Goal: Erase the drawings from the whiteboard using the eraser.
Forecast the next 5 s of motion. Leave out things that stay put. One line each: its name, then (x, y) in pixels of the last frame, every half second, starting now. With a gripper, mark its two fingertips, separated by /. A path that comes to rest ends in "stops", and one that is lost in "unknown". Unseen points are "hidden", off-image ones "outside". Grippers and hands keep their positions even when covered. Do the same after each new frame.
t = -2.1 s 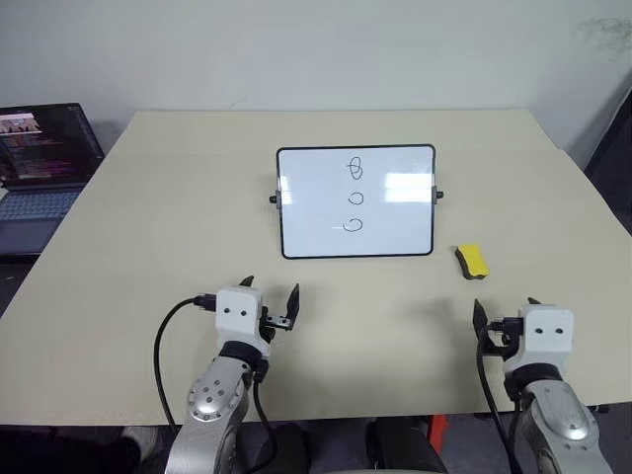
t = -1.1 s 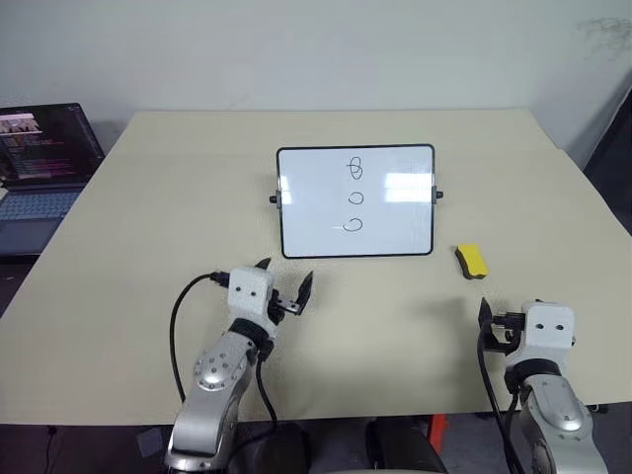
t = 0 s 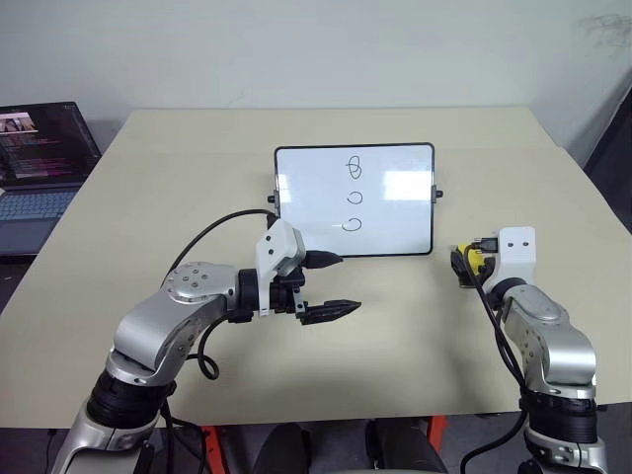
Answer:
yellow and black eraser: (472, 262) (472, 262) (474, 261) (480, 259) (480, 259) (480, 259) (481, 259) (482, 259) (479, 246) (464, 209) (432, 173)
left gripper: (344, 259)/(361, 303) (341, 254)/(358, 300) (338, 252)/(356, 299) (337, 252)/(355, 297) (337, 253)/(354, 298) (336, 251)/(354, 297) (335, 251)/(353, 297) (333, 251)/(351, 296) (329, 247)/(347, 292) (303, 235)/(329, 273) (276, 223)/(310, 253)
right gripper: (452, 252)/(506, 252) (450, 249)/(501, 250) (458, 250)/(498, 250) (467, 254)/(493, 253) (467, 253)/(493, 253) (465, 252)/(494, 253) (466, 252)/(494, 253) (469, 253)/(495, 254) (465, 241)/(492, 240) (448, 205)/(475, 201) (416, 172)/(443, 165)

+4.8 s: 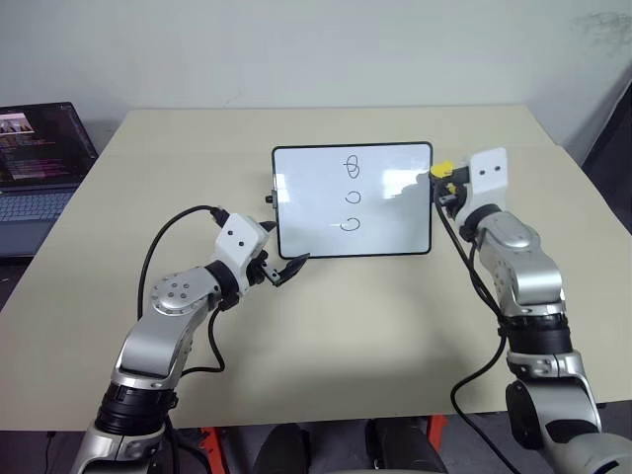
yellow and black eraser: (448, 180) (407, 163) (365, 146) (369, 141) (375, 143) (378, 146) (378, 148) (377, 147) (353, 161) (337, 179) (348, 175)
left gripper: (276, 223)/(310, 254) (276, 222)/(310, 251) (276, 221)/(309, 248) (280, 220)/(311, 248) (281, 219)/(313, 246) (293, 197)/(326, 229) (294, 190)/(330, 223) (293, 189)/(328, 221) (291, 187)/(328, 220) (286, 187)/(322, 219) (286, 186)/(322, 218)
right gripper: (433, 179)/(459, 172) (392, 162)/(418, 155) (351, 146)/(376, 138) (354, 141)/(379, 133) (360, 143)/(386, 135) (362, 146)/(389, 138) (362, 148)/(389, 140) (362, 147)/(388, 139) (337, 163)/(363, 153) (321, 180)/(347, 170) (333, 176)/(358, 167)

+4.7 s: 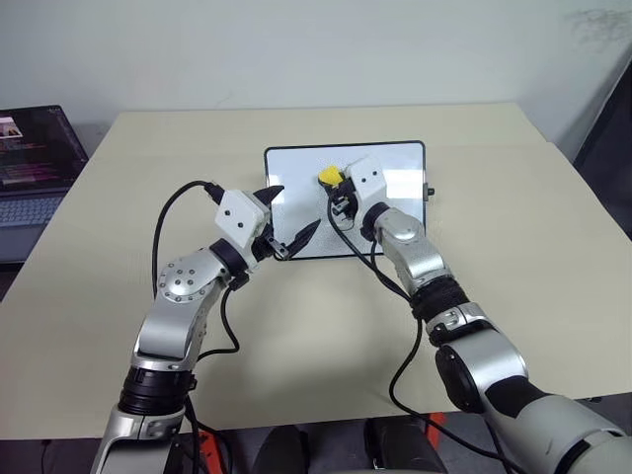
yellow and black eraser: (337, 182) (356, 171) (375, 160) (366, 164) (351, 181) (357, 188) (372, 166) (371, 165) (365, 173) (364, 184) (366, 172)
left gripper: (284, 187)/(321, 219) (287, 185)/(323, 218) (289, 184)/(325, 217) (289, 183)/(326, 216) (289, 183)/(326, 216) (289, 184)/(327, 217) (295, 186)/(330, 218) stops
right gripper: (321, 183)/(347, 173) (340, 172)/(366, 163) (360, 161)/(386, 152) (351, 165)/(377, 156) (335, 182)/(361, 172) (341, 189)/(366, 179) (355, 166)/(382, 158) (356, 166)/(381, 158) (349, 174)/(375, 165) (348, 185)/(374, 176) (351, 173)/(376, 164)

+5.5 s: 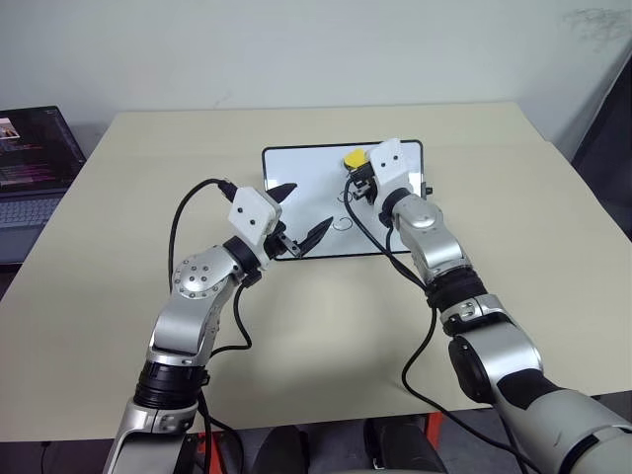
yellow and black eraser: (360, 165) (365, 172) (373, 180) (381, 189) (383, 192) (382, 192) (379, 184) (378, 173) (373, 175) (363, 191) (354, 207)
left gripper: (297, 184)/(334, 216) (297, 186)/(333, 218) (296, 188)/(333, 220) (295, 191)/(332, 222) (290, 204)/(326, 235) (284, 215)/(319, 245) (279, 224)/(315, 252) (284, 212)/(320, 241) stops
right gripper: (346, 167)/(370, 157) (350, 174)/(375, 164) (358, 182)/(383, 173) (365, 190)/(391, 181) (366, 193)/(393, 184) (365, 193)/(392, 185) (364, 185)/(389, 177) (362, 174)/(388, 165) (357, 176)/(382, 167) (347, 193)/(372, 183) (338, 209)/(363, 199)

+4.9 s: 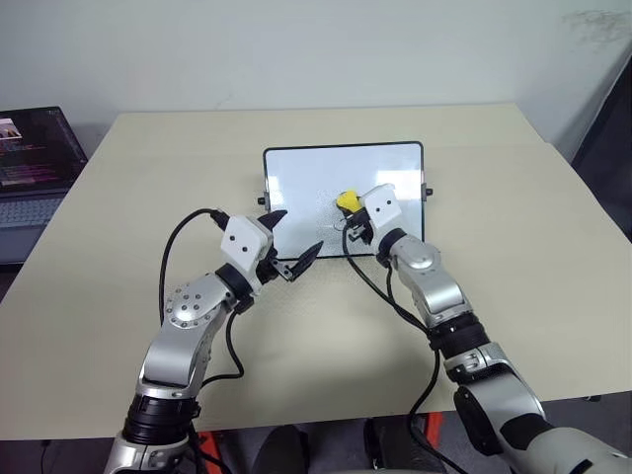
yellow and black eraser: (354, 206) (354, 210) (379, 173) (359, 183) (344, 209) (353, 209) (370, 192) (373, 184) (369, 203) (367, 220) (364, 174)
right gripper: (338, 208)/(363, 199) (338, 212)/(363, 202) (363, 174)/(389, 165) (344, 184)/(369, 175) (329, 211)/(354, 200) (337, 211)/(362, 201) (354, 193)/(380, 184) (358, 185)/(383, 176) (353, 204)/(379, 195) (352, 222)/(377, 212) (349, 175)/(374, 166)

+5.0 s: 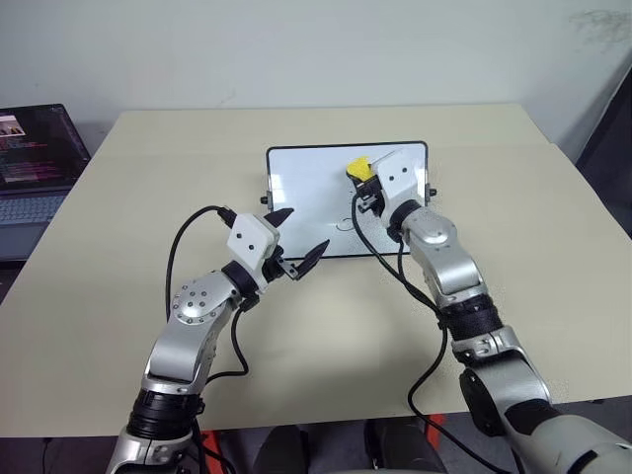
yellow and black eraser: (364, 174) (355, 193) (363, 214) (368, 200) (360, 194) (364, 202) (381, 206) (398, 209) (418, 232) (395, 204) (377, 181)
left gripper: (294, 209)/(330, 239) (290, 210)/(327, 241) (290, 210)/(327, 240) (292, 209)/(329, 238) (291, 210)/(328, 240) (291, 212)/(327, 242) (291, 215)/(326, 245) (290, 217)/(326, 247) (290, 235)/(326, 265) (281, 244)/(317, 273) (280, 235)/(316, 265)
right gripper: (349, 175)/(374, 166) (341, 195)/(365, 185) (349, 216)/(373, 206) (353, 201)/(378, 192) (345, 195)/(370, 186) (348, 203)/(374, 194) (365, 206)/(391, 198) (381, 209)/(408, 201) (401, 231)/(428, 224) (378, 204)/(405, 197) (361, 181)/(387, 173)

